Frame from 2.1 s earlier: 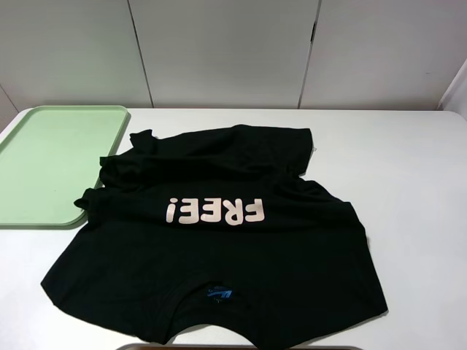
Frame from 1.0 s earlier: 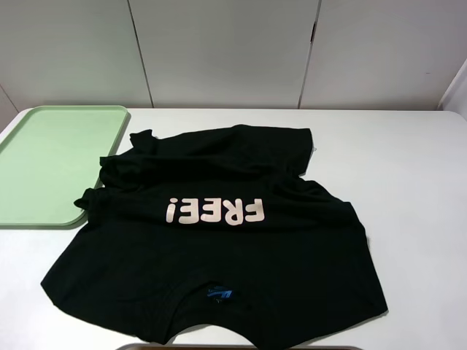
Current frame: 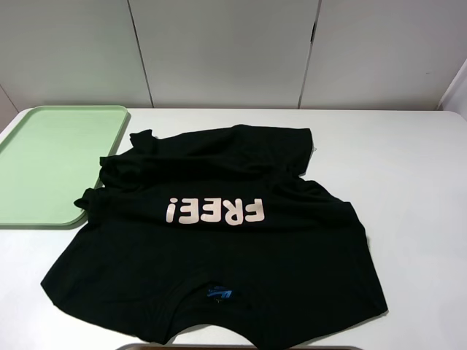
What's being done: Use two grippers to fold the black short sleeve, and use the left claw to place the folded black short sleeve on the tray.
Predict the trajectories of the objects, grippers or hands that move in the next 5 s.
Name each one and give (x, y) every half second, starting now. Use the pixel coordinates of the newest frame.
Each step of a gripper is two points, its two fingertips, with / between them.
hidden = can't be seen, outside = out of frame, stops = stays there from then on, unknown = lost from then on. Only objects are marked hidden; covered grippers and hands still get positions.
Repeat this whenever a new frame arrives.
left gripper: outside outside outside outside outside outside outside (49, 164)/(52, 159) (107, 161)/(110, 157) (132, 190)/(136, 186) (139, 207)/(144, 202)
right gripper: outside outside outside outside outside outside outside (393, 179)/(391, 174) (344, 202)/(341, 198) (338, 228)/(335, 222) (341, 239)/(337, 230)

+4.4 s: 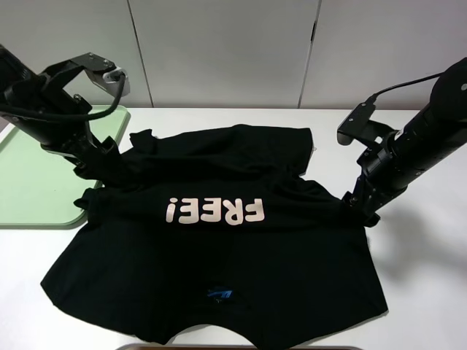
left gripper: (130, 186)/(134, 182) (137, 202)/(142, 198) (145, 218)/(149, 214) (149, 227)/(154, 223) (149, 227)/(154, 223) (150, 227)/(155, 223) (149, 227)/(154, 223) (149, 227)/(154, 223) (149, 227)/(154, 223) (149, 226)/(154, 222) (141, 206)/(147, 201)
right gripper: (337, 225)/(335, 220) (340, 236)/(336, 228) (343, 247)/(338, 235) (349, 255)/(343, 240) (355, 252)/(351, 245) (348, 240)/(344, 228) (339, 235)/(335, 220) (338, 243)/(334, 228) (342, 243)/(339, 237) (347, 240)/(345, 236) (347, 239)/(345, 236)

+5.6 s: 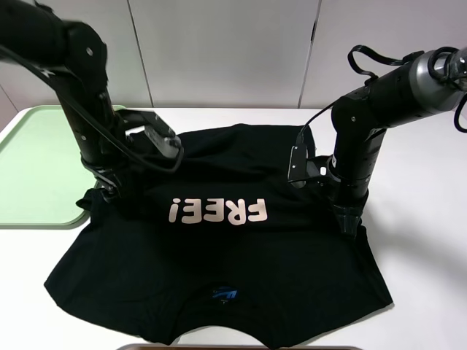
black short-sleeve T-shirt: (221, 236) (221, 236) (221, 236) (221, 236) (220, 235) (222, 224) (233, 171) (249, 83) (246, 128) (244, 160) (243, 162)
left gripper: (134, 217)/(142, 212) (131, 214)/(144, 206) (127, 216)/(141, 207) (125, 227)/(137, 217) (127, 223)/(131, 220) (129, 205)/(133, 202) (130, 176)/(134, 174) outside outside (118, 125)/(123, 122) (124, 129)/(128, 126)
right gripper: (347, 239)/(345, 236) (347, 239)/(345, 236) (347, 239)/(345, 236) (347, 240)/(344, 236) (344, 237)/(341, 233) (338, 218)/(336, 214) (337, 192)/(334, 189) outside (447, 48)/(444, 44) (381, 123)/(378, 121) (372, 126)/(368, 123)

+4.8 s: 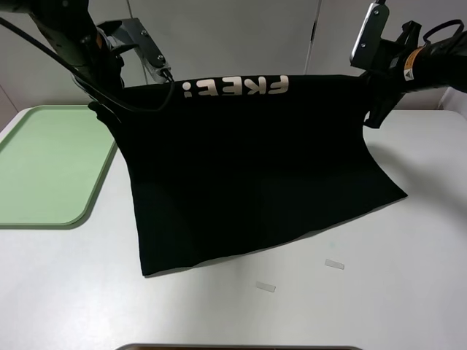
black short-sleeve T-shirt: (243, 163) (244, 161) (258, 175) (267, 191) (268, 198) (271, 207) (275, 209) (280, 211) (284, 212) stops
left gripper: (121, 130)/(125, 127) (130, 128)/(134, 125) (128, 149)/(134, 148) (123, 193)/(131, 193) (107, 233)/(116, 231) (63, 247)/(83, 242) (66, 237)/(80, 237) (68, 228)/(77, 232) (71, 224)/(78, 229) (80, 218)/(87, 223) (98, 174)/(103, 177)
right gripper: (373, 128)/(369, 125) (369, 121)/(366, 119) (389, 144)/(385, 143) (408, 175)/(404, 174) (407, 191)/(403, 190) (402, 203)/(398, 200) (403, 199)/(400, 196) (405, 195)/(402, 191) (412, 205)/(409, 196) (417, 215)/(415, 201) (398, 185)/(396, 177)

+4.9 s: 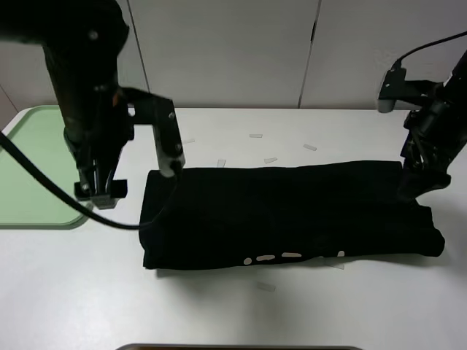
left gripper: (101, 203)/(107, 208) (86, 82)/(90, 79) outside outside outside outside outside outside outside outside outside
right gripper: (405, 198)/(404, 190) (374, 143)/(372, 138) (361, 113)/(359, 108) (359, 98)/(357, 94) (359, 94)/(357, 89) (359, 93)/(357, 89) (357, 90)/(359, 89) (352, 84)/(375, 88) (347, 76)/(401, 85) (322, 132)/(368, 140) (327, 168)/(363, 174)

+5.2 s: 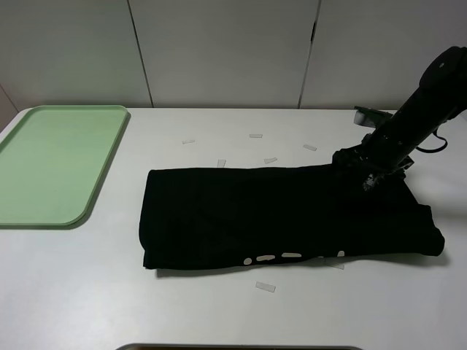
black short-sleeve T-shirt: (287, 214) (287, 214) (287, 214) (287, 214) (287, 214) (286, 213) (306, 208) (313, 205) (292, 204) (268, 205) (263, 207)
right gripper: (332, 183)/(364, 188) (332, 175)/(366, 181) (369, 168)/(411, 177) (384, 172)/(424, 182) (378, 181)/(415, 190) (361, 179)/(391, 185) (382, 166)/(396, 169) (377, 159)/(382, 161) (329, 159)/(334, 161) (283, 160)/(296, 161) (243, 167)/(277, 167)

